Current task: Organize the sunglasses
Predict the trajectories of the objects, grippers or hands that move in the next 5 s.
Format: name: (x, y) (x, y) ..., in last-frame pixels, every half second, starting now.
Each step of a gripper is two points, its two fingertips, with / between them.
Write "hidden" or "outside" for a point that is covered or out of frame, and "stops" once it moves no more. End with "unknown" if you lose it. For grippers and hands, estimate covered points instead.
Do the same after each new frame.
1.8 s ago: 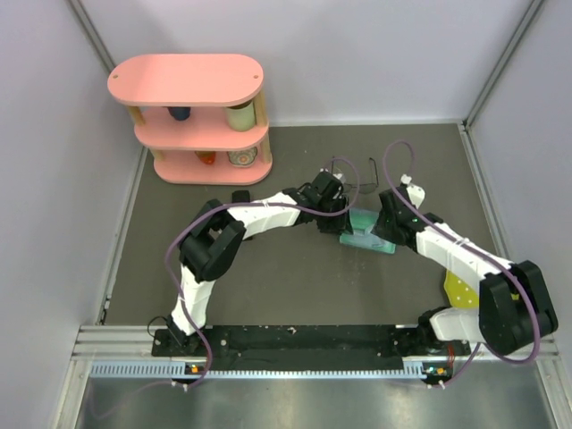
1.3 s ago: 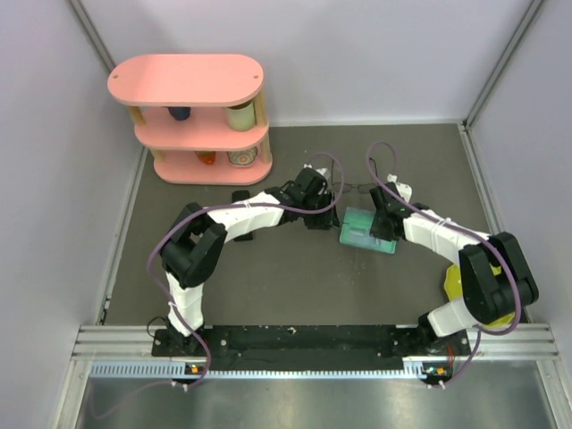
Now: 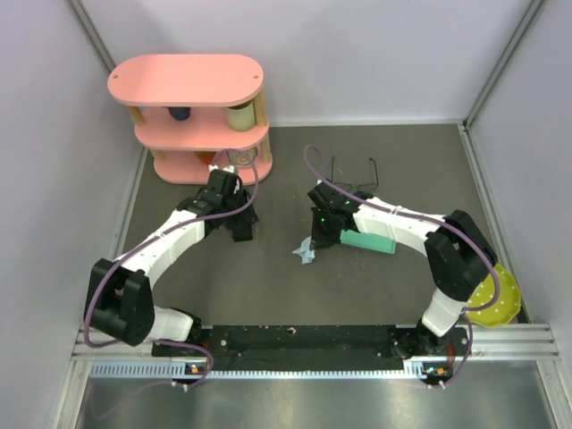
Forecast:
light blue cleaning cloth: (306, 250) (311, 250) (316, 250) (313, 241) (303, 234) (298, 232) stops
robot's left gripper: (247, 223)/(258, 220) (277, 242)/(290, 240) (295, 247)/(306, 246) (299, 241)/(299, 241) (280, 233)/(288, 232) (259, 234)/(269, 232) (259, 229)/(268, 227) (268, 228)/(276, 226) (280, 231)/(288, 228) (286, 234)/(293, 231) (272, 229)/(277, 226)
robot's right gripper: (311, 247)/(312, 247) (326, 242)/(339, 242) (329, 239)/(340, 239) (330, 234)/(342, 234) (320, 237)/(330, 236) (315, 237)/(324, 236) (320, 235)/(320, 235) (326, 233)/(326, 233) (324, 230)/(324, 230) (309, 234)/(315, 233) (292, 229)/(300, 225)

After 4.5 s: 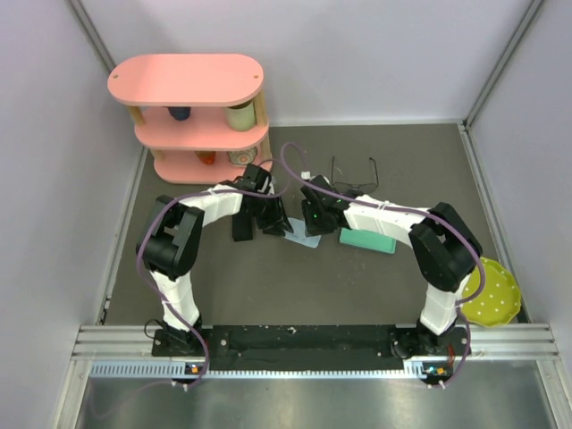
light blue cleaning cloth: (299, 232) (299, 232) (299, 232) (299, 230) (299, 223) (298, 218) stops
robot's left gripper: (285, 234)/(292, 231) (272, 229)/(277, 226) (274, 230)/(279, 227) (275, 230)/(278, 229) (273, 231)/(276, 230) (271, 224)/(274, 222) (284, 219)/(287, 217) (283, 224)/(284, 223) stops
robot's right gripper: (307, 234)/(314, 232) (291, 229)/(299, 224) (297, 232)/(299, 231) (299, 223)/(299, 223) (294, 201)/(304, 198) (298, 198)/(303, 196) (289, 215)/(293, 214) (301, 210)/(305, 209) (313, 195)/(317, 195) (287, 217)/(290, 216) (317, 201)/(321, 200)

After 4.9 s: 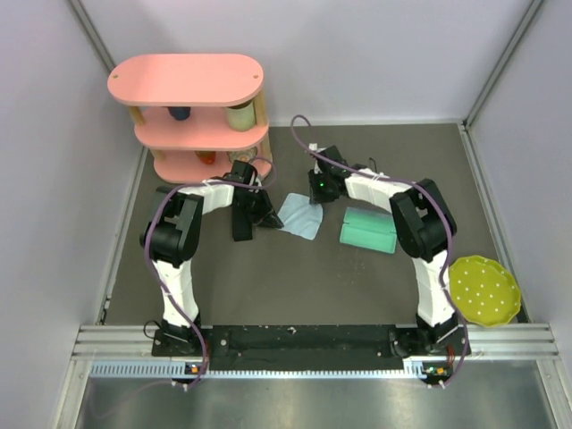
light blue cleaning cloth: (300, 215) (298, 218) (301, 228) (306, 244) (308, 250) stops
robot's left gripper: (281, 227)/(282, 226) (273, 225)/(279, 222) (248, 219)/(254, 215) (234, 220)/(239, 217) (253, 223)/(263, 218) (275, 234)/(286, 231) (281, 231)/(291, 227) (285, 233)/(294, 231) (286, 235)/(293, 233) stops
robot's right gripper: (311, 203)/(315, 202) (310, 191)/(315, 189) (292, 227)/(300, 224) (296, 248)/(303, 244) (301, 247)/(317, 239) (317, 228)/(326, 226) (325, 231)/(333, 229) (329, 231)/(333, 230) (329, 230)/(329, 230) stops

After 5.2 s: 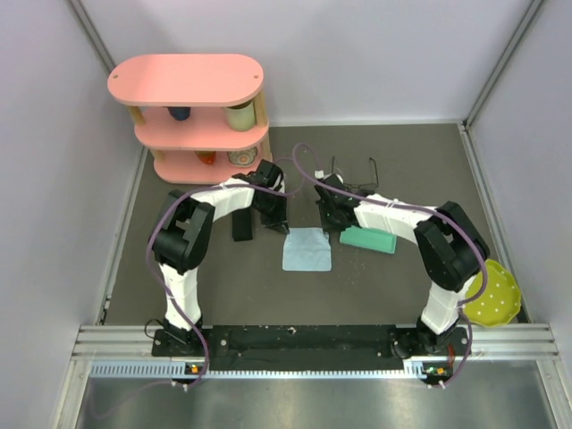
robot's left gripper: (288, 232)/(288, 232) (287, 233)/(287, 233) (285, 241)/(285, 241) (289, 249)/(289, 249) (282, 243)/(291, 244) (289, 246)/(297, 245) (293, 251)/(299, 250) (288, 255)/(290, 254) (284, 254)/(287, 253) (271, 247)/(282, 245) (260, 251)/(271, 248)
robot's right gripper: (327, 230)/(327, 230) (327, 231)/(327, 231) (327, 242)/(327, 242) (330, 248)/(330, 248) (328, 250)/(328, 250) (327, 259)/(330, 259) (324, 255)/(326, 254) (312, 251)/(313, 251) (332, 249)/(336, 249) (327, 251)/(333, 250) (327, 251)/(334, 251)

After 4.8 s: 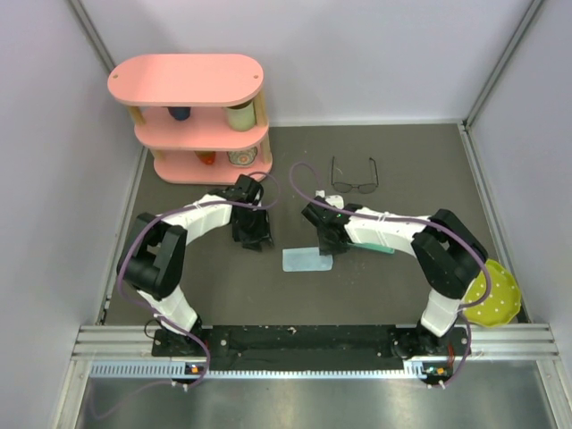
light blue cleaning cloth: (307, 259) (306, 259) (306, 259) (306, 259) (306, 259) (307, 259) (309, 256) (326, 240) (347, 234) (362, 237) (364, 237)
robot's left gripper: (262, 250)/(273, 247) (260, 250)/(271, 247) (262, 253)/(273, 250) (275, 262)/(285, 259) (284, 260)/(288, 259) (287, 259)/(287, 259) (289, 248)/(289, 248) (304, 230)/(304, 230) (333, 226)/(333, 226) (347, 228)/(347, 228) (346, 228)/(346, 228)
robot's right gripper: (327, 252)/(333, 252) (325, 251)/(331, 251) (325, 251)/(325, 251) (325, 252)/(325, 252) (325, 252)/(325, 252) (325, 252)/(325, 252) (324, 253)/(324, 253) (339, 238)/(339, 238) (366, 229)/(366, 229) (381, 235)/(381, 235) (384, 236)/(384, 236)

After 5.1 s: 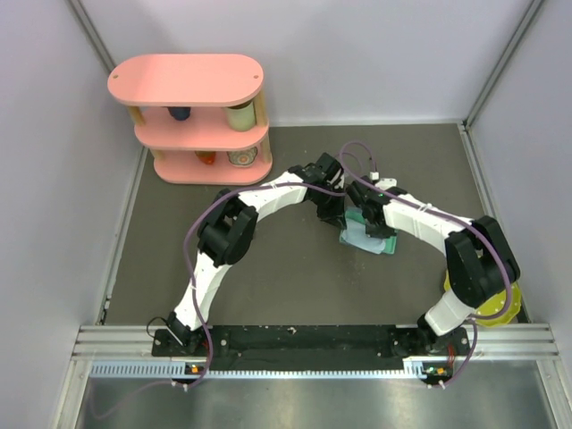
robot's left gripper: (346, 228)/(346, 228) (344, 231)/(346, 230) (344, 231)/(351, 231) (344, 231)/(351, 231) (344, 231)/(351, 230) (347, 227)/(353, 227) (354, 229)/(357, 228) (347, 239)/(350, 239) (341, 236)/(343, 236) (340, 237)/(343, 236) (349, 231)/(352, 231)
robot's right gripper: (385, 235)/(385, 235) (385, 239)/(385, 239) (386, 239)/(386, 239) (387, 240)/(387, 240) (384, 239)/(396, 239) (378, 236)/(378, 236) (368, 238)/(368, 238) (368, 240)/(368, 240) (370, 244)/(370, 244) (380, 253)/(381, 253) (375, 235)/(375, 236)

